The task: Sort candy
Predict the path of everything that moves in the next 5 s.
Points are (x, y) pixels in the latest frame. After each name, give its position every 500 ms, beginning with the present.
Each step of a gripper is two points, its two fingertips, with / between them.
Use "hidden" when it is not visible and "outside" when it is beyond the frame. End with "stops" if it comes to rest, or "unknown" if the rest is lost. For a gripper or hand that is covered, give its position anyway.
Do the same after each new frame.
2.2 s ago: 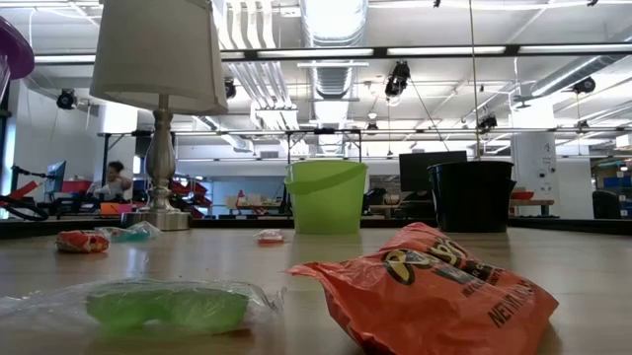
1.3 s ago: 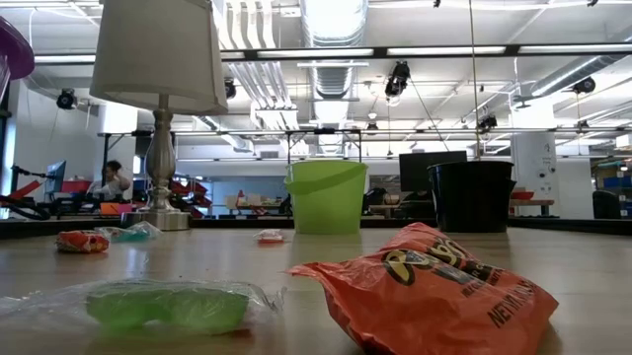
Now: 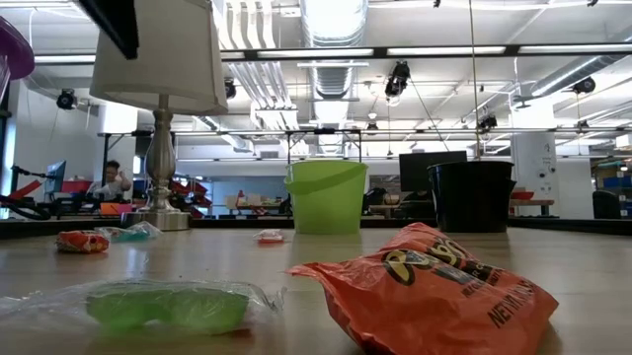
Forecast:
teal toy in clear wrapper: (128, 233) (128, 233) (128, 233) (128, 233) (126, 228) (113, 202) (100, 177) (97, 130) hidden hidden hidden
robot's left gripper: (136, 56)/(138, 48) (118, 123)/(120, 126) (125, 157)/(130, 160) (119, 189)/(127, 192) (114, 222)/(123, 226) (119, 240)/(128, 244) (133, 226)/(133, 226) (78, 151)/(78, 150) outside outside outside
robot's right gripper: outside outside outside outside outside outside outside (406, 17)/(406, 31) (425, 60)/(425, 70) (402, 58)/(403, 70) (424, 40)/(422, 62)

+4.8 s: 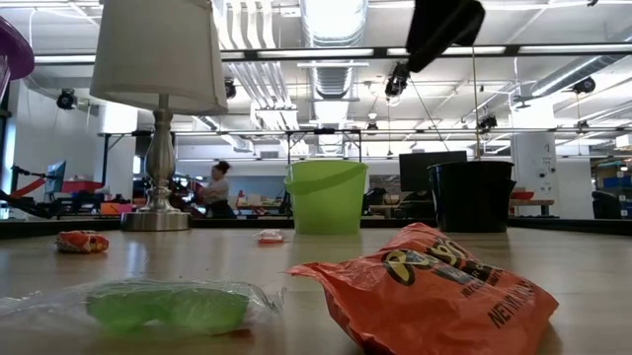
orange Reese's packet: (429, 290) (429, 290) (429, 290) (429, 290) (429, 290) (426, 291) (423, 292) (421, 294) (389, 294) (400, 191) (337, 73)
robot's left gripper: outside outside outside outside outside (2, 1)/outside (2, 1)/outside (3, 1)/outside (15, 3)/outside (11, 2)/outside outside
robot's right gripper: (411, 53)/(412, 68) outside/(430, 34) (417, 17)/(407, 53) (451, 39)/(427, 80) (458, 89)/(431, 124) (413, 165)/(391, 193) (474, 223)/(439, 252) (450, 238)/(413, 271) (427, 272)/(418, 279) (430, 144)/(430, 145) (356, 47)/(356, 47)

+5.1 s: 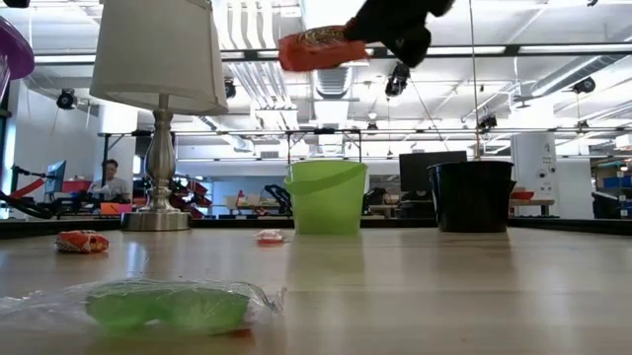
orange Reese's packet: (324, 49) (322, 102) (337, 130) (341, 150) hidden hidden hidden hidden hidden hidden hidden
robot's left gripper: outside (14, 16)/outside (119, 44)/(116, 43) (158, 50)/(157, 50) (172, 54)/(172, 55) (176, 33)/(178, 30) stops
robot's right gripper: (350, 40)/(350, 40) (339, 90)/(339, 90) (352, 118)/(352, 118) (351, 142)/(353, 144) (352, 98)/(356, 106) (446, 40)/(447, 46) (546, 83)/(547, 88) outside outside outside outside

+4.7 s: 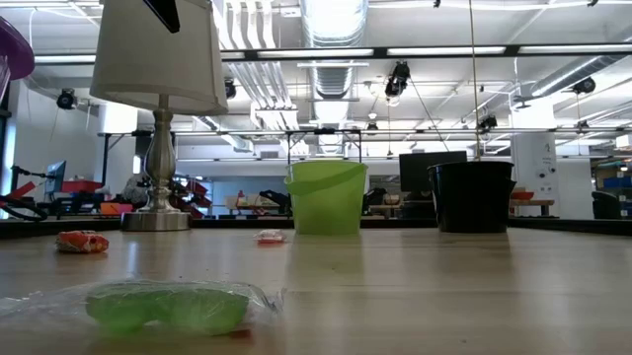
orange wrapped candy bar: hidden hidden hidden hidden (484, 136) (370, 122) (341, 135) hidden hidden hidden hidden
robot's left gripper: (177, 33)/(178, 31) (176, 33)/(177, 30) (171, 34)/(171, 30) (168, 34)/(169, 30) (168, 34)/(169, 30) (178, 34)/(181, 31) (187, 40)/(189, 39) (187, 39)/(188, 40) (190, 41)/(191, 42) (183, 64)/(187, 64) (225, 129)/(242, 129)
robot's right gripper: outside outside outside outside (447, 138)/(448, 140) (365, 116)/(366, 118) (329, 127)/(330, 128) (316, 144)/(325, 149) (341, 122)/(355, 130) (370, 63)/(380, 76) (423, 45)/(425, 60)

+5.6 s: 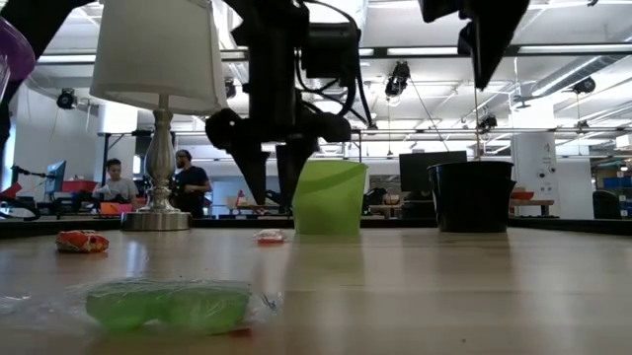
small red item in clear wrapper: (270, 237) (270, 237) (265, 236) (248, 216) (255, 115) hidden hidden hidden hidden hidden hidden
robot's left gripper: (263, 203)/(285, 203) (262, 236)/(284, 239) (264, 247)/(274, 248) (243, 238)/(243, 238) (252, 129)/(252, 129) outside outside outside outside outside outside
robot's right gripper: (483, 74)/(479, 86) (511, 63)/(505, 77) (514, 45)/(509, 62) (514, 45)/(508, 62) (527, 66)/(520, 79) (531, 99)/(522, 109) (527, 116)/(518, 126) (505, 97)/(502, 111) (405, 41)/(412, 67) (339, 16)/(347, 51) (283, 5)/(296, 52)

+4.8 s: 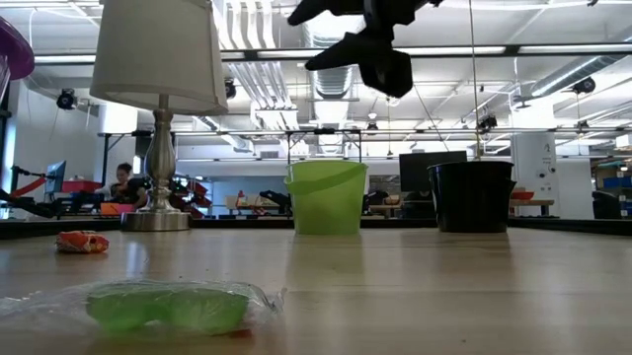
green toy glasses in clear bag: (156, 307) (156, 307) (156, 307) (156, 307) (156, 307) (161, 301) (169, 292) (185, 197) (202, 64) hidden hidden
robot's right gripper: (298, 25)/(310, 61) outside/(248, 7) (207, 12)/(222, 77) (191, 93)/(205, 143) (183, 162)/(193, 198) (188, 280)/(198, 286) (220, 351)/(224, 342) (235, 248)/(235, 248) outside outside outside

